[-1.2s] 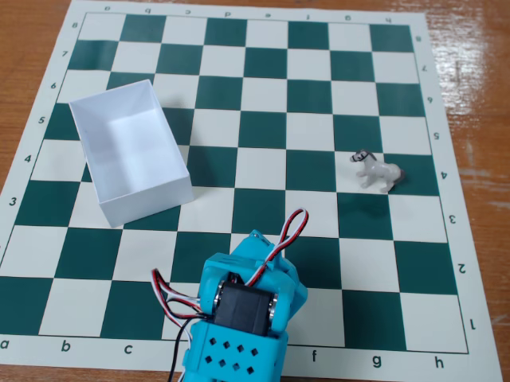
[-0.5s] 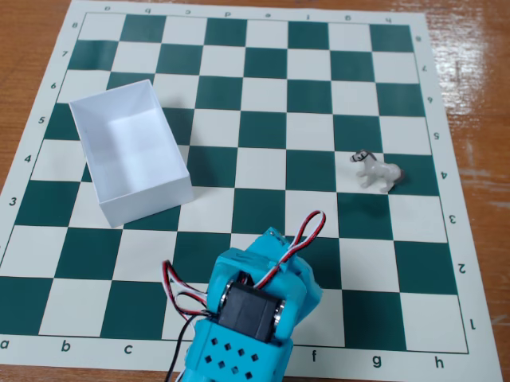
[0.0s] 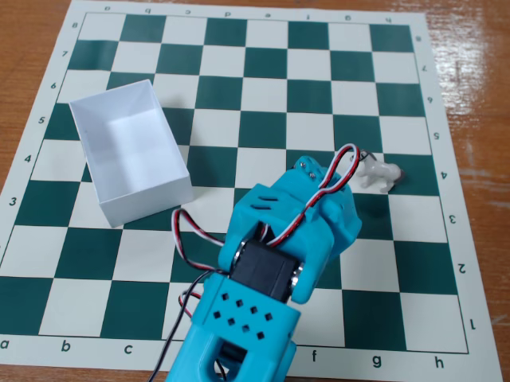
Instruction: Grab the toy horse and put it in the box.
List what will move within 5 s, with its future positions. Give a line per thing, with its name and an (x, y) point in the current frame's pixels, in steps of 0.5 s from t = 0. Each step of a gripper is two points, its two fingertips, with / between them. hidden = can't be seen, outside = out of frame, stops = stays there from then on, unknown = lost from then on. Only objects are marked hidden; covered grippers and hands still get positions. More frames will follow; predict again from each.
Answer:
gripper: (288, 299)/(288, 299) (304, 283)/(304, 283) (304, 282)/(302, 282) (342, 242)/(326, 250) (342, 249)/(322, 260) (339, 256)/(320, 266) (337, 256)/(332, 259) (324, 237)/(320, 240) (260, 227)/(257, 232) (195, 222)/(195, 228) (174, 221)/(175, 227)

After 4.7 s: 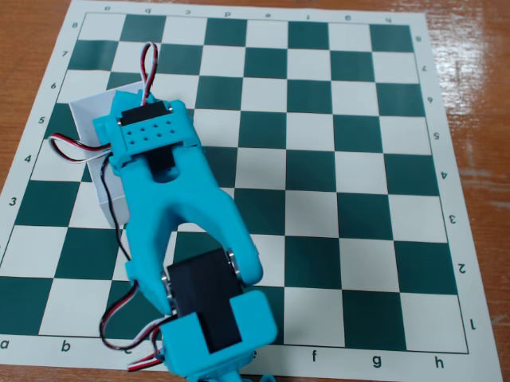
gripper: (178, 217)/(178, 222) (175, 223)/(177, 240) (178, 219)/(179, 229) (221, 266)/(221, 266) outside outside stops

